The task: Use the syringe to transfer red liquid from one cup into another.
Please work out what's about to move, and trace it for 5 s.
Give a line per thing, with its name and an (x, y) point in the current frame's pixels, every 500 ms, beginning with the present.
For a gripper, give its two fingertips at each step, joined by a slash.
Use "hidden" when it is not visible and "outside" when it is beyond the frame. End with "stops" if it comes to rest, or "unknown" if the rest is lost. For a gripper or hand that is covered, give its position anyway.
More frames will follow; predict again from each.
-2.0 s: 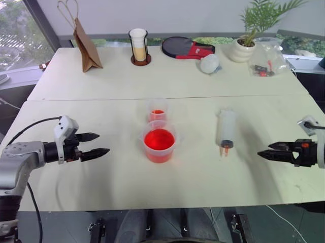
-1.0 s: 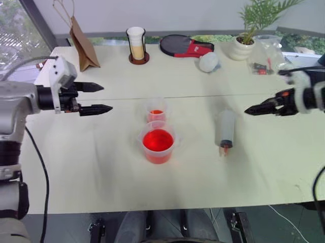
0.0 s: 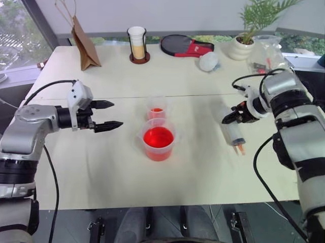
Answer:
clear plastic syringe: (232, 126) (202, 47) (164, 95) (161, 106) (160, 109) (162, 108) (161, 111) (162, 108) (160, 109) (162, 90) (164, 72)
left gripper: (114, 104)/(123, 123) (117, 86)/(125, 104) (126, 61)/(133, 82) (139, 54)/(143, 79) (152, 56)/(155, 78) (161, 74)/(161, 78) (164, 79)/(164, 84) (164, 74)/(164, 78) (162, 63)/(163, 78) (148, 67)/(150, 80) (133, 70)/(138, 82)
right gripper: (222, 123)/(230, 112) (192, 42)/(206, 32) (155, 99)/(166, 89) (152, 109)/(162, 98) (150, 112)/(161, 101) (153, 110)/(163, 100) (152, 113)/(163, 104) (153, 114)/(164, 104) (151, 118)/(161, 108) (153, 98)/(163, 90) (155, 78)/(165, 71)

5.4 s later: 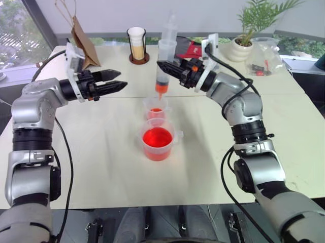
clear plastic syringe: (166, 57) (160, 61) (155, 69) (151, 74) (152, 72) (153, 72) (153, 71) (152, 72) (152, 72) (152, 78) (153, 81)
left gripper: (121, 73)/(127, 83) (136, 35)/(143, 47) (146, 22)/(153, 36) (154, 29)/(156, 32) (144, 22)/(151, 38) (144, 22)/(151, 39) (138, 24)/(147, 41) (152, 34)/(150, 44) (148, 37)/(149, 45) (149, 47)/(150, 53) (150, 50)/(150, 56)
right gripper: (156, 62)/(167, 56) (151, 67)/(161, 59) (147, 78)/(157, 70) (144, 84)/(153, 75) (145, 83)/(154, 73) (145, 82)/(155, 73) (146, 80)/(155, 72) (145, 82)/(154, 73) stops

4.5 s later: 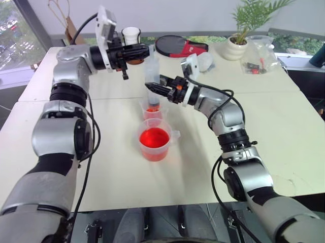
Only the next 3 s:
clear plastic syringe: (152, 78) (153, 81) (153, 70) (179, 41) (196, 74) (213, 107) (226, 128)
left gripper: (149, 47)/(150, 53) (150, 50)/(150, 56) (146, 35)/(152, 46) (126, 77)/(131, 89) (132, 88)/(136, 101) (137, 99)/(141, 112) (140, 105)/(144, 117)
right gripper: (145, 84)/(154, 75) (145, 83)/(154, 74) (144, 71)/(154, 63) (174, 29)/(186, 26) (191, 64)/(204, 65) (208, 99)/(223, 104) (218, 119)/(234, 127)

